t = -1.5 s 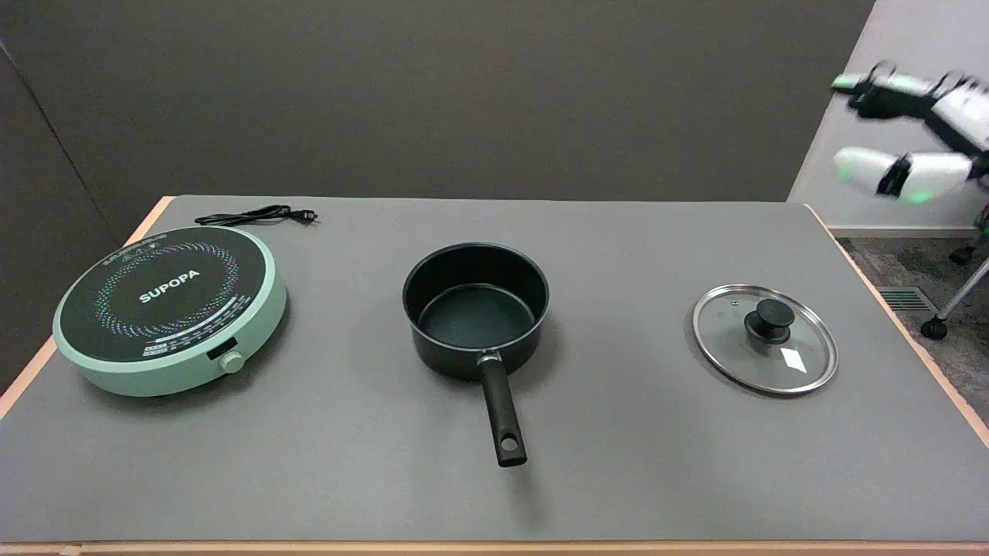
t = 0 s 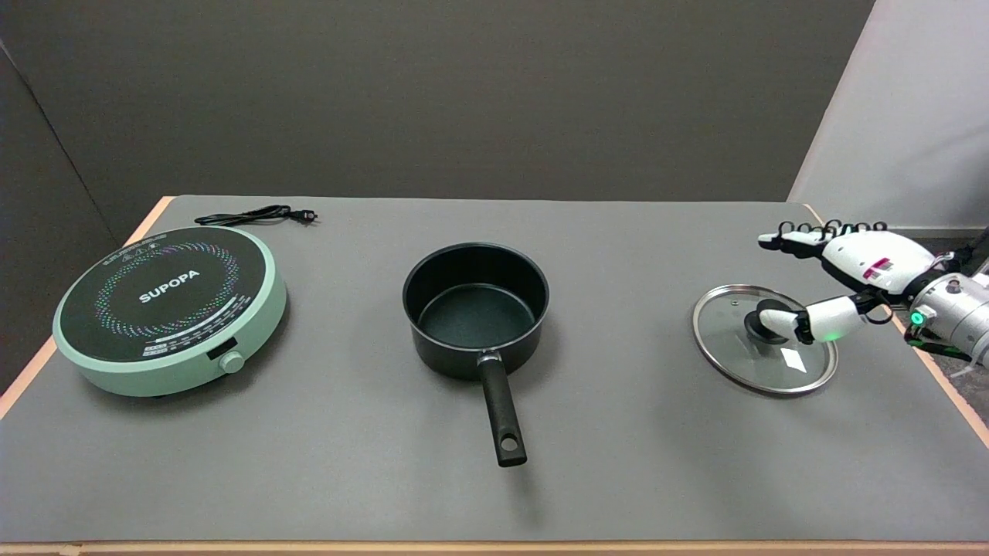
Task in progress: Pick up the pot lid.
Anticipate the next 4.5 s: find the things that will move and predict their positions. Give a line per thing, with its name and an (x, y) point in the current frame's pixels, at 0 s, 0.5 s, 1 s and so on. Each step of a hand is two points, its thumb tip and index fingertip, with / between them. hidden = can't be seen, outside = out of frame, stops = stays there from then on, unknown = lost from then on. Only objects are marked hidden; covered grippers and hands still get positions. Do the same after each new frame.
glass pot lid with black knob: (765, 338) (765, 338) (765, 338) (765, 338) (766, 335) (764, 330) (762, 319) (762, 282) (754, 228) (719, 187)
white five-fingered robot hand: (762, 318)/(760, 239) (752, 332)/(747, 256) (765, 347)/(748, 275) (770, 343)/(760, 306) (765, 332)/(765, 314) (758, 325)/(766, 307) (755, 315)/(764, 297) (761, 284)/(765, 267) (756, 231)/(763, 212) (720, 190)/(731, 170)

